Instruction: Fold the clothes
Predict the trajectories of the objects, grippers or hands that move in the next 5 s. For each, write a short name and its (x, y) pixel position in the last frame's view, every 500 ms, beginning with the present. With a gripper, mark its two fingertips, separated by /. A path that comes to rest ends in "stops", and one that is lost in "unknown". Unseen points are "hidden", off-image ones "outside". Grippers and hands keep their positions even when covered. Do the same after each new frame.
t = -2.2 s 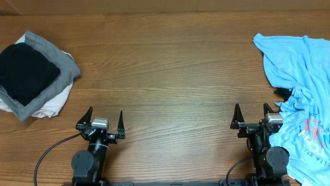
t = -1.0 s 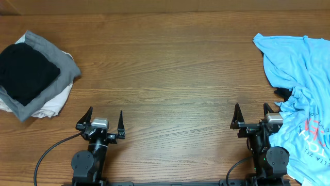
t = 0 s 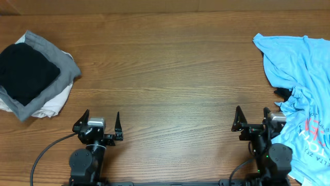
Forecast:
robot's left gripper: (89, 111)/(118, 113) (87, 97)/(116, 98) (89, 89)/(118, 89) (93, 89)/(116, 89) stops
robot's right gripper: (238, 107)/(264, 109) (243, 99)/(272, 103) (249, 92)/(277, 100) (266, 106)/(282, 118) (275, 110)/(288, 121) (273, 113)/(285, 125) (285, 110)/(293, 120) (282, 102)/(289, 113) (280, 99)/(286, 109) (279, 109)/(280, 109) (299, 91)/(299, 91)

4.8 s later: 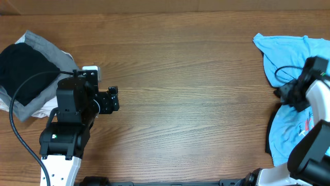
light blue printed t-shirt: (305, 99) (296, 95) (273, 95) (259, 96) (255, 97) (255, 97) (255, 97) (266, 84) (211, 58) (205, 58) (198, 58)
black garment: (283, 111) (281, 111) (276, 112) (274, 113) (274, 113) (274, 113) (274, 113) (274, 113) (273, 113) (272, 110) (272, 108)
robot's left gripper: (93, 89)/(116, 88) (92, 89)/(117, 88) (92, 89)/(117, 88) (92, 89)/(118, 88) (100, 86)/(125, 85) (148, 108)/(170, 106) (176, 112)/(185, 109) (201, 51)/(202, 51) (130, 26)/(130, 26) (117, 28)/(117, 28) (98, 27)/(99, 26)
robot's right gripper: (288, 101)/(288, 101) (275, 84)/(275, 84) (192, 70)/(192, 70) (156, 58)/(158, 57) (201, 58)/(227, 59) (278, 71)/(306, 89) (281, 74)/(308, 93) (280, 76)/(308, 94) (278, 78)/(306, 95) (260, 95)/(263, 96) (244, 93)/(245, 94)

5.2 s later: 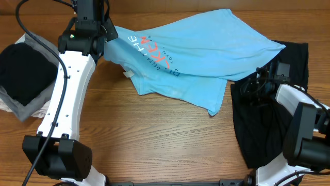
light blue printed t-shirt: (195, 58) (192, 59) (190, 59) (190, 59) (190, 59) (190, 59) (190, 60) (189, 60) (189, 60) (184, 62) (178, 66)
black garment: (271, 107) (284, 106) (290, 106) (289, 107) (292, 110) (301, 122) (305, 129) stops
robot's left gripper: (100, 30)/(101, 30) (101, 41)/(103, 40) (107, 40)/(110, 39) (169, 69)/(173, 69) (197, 98)/(201, 99) (180, 113)/(183, 112) (174, 108)/(186, 105) (188, 106)/(200, 103) (193, 98)/(193, 98) (149, 107)/(149, 107) (128, 111)/(128, 111)
robot's right gripper: (240, 91)/(241, 92) (302, 90)/(303, 92) (308, 80)/(309, 82) (269, 73)/(271, 74) (275, 78)/(275, 78) (321, 101)/(324, 106) (310, 65)/(317, 77) (286, 64)/(296, 75) (285, 69)/(295, 79) (281, 82)/(292, 92) (264, 83)/(275, 91)

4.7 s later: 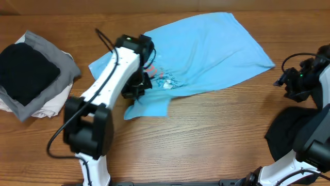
light blue printed t-shirt: (181, 62) (175, 68) (173, 71) (171, 73) (178, 65) (204, 58) (199, 65) (191, 49) (160, 6) (188, 43) (195, 64)
robot's left gripper: (136, 100)/(136, 100) (125, 124)/(125, 124) (121, 131)/(121, 131) (121, 130)/(121, 130) (101, 82)/(101, 82) (76, 36)/(77, 36) (69, 27)/(69, 27) outside outside (116, 54)/(117, 54) (132, 108)/(133, 108)
robot's right gripper: (273, 85)/(284, 94) (259, 81)/(269, 88) (251, 82)/(260, 88) (254, 85)/(254, 85) (305, 55)/(305, 55) outside outside outside outside (302, 61)/(302, 61) (300, 103)/(300, 104)

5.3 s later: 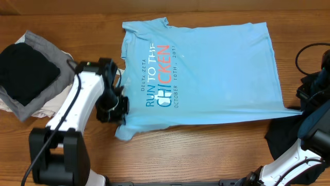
light blue printed t-shirt: (199, 76) (198, 73) (197, 69) (197, 66) stops
robot's left gripper: (124, 124)/(124, 124) (130, 114)/(130, 114) (135, 82)/(135, 82) (130, 84)/(130, 84) (125, 84)/(130, 80) (127, 76)/(147, 69) (149, 95)/(160, 96) (156, 99)/(157, 99) (146, 57)/(154, 57) (138, 85)/(144, 85) (145, 90)/(146, 89)
robot's right gripper: (304, 114)/(304, 114) (295, 103)/(295, 103) (284, 75)/(284, 75) (286, 76)/(287, 77) (285, 76)/(286, 77) (274, 89)/(274, 90) (260, 95)/(260, 95) stops

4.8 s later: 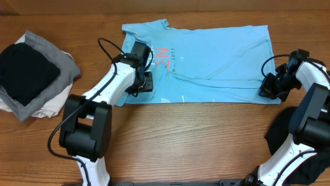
robot's left gripper: (137, 89)/(148, 88) (144, 79)/(144, 79) (127, 76)/(138, 70) (114, 98)/(125, 95) (117, 106)/(128, 105) (114, 101)/(116, 101) (100, 98)/(106, 98) (99, 104)/(102, 104) (116, 85)/(119, 84) (123, 89)/(127, 88) (124, 89)/(128, 89)
robot's right gripper: (260, 95)/(260, 95) (260, 95)/(260, 95) (260, 95)/(260, 95) (260, 95)/(260, 95) (260, 95)/(260, 95) (260, 95)/(260, 95) (260, 95)/(260, 95) (260, 99)/(260, 99) (262, 109)/(262, 109) (264, 91)/(268, 94) (270, 91)/(275, 95)

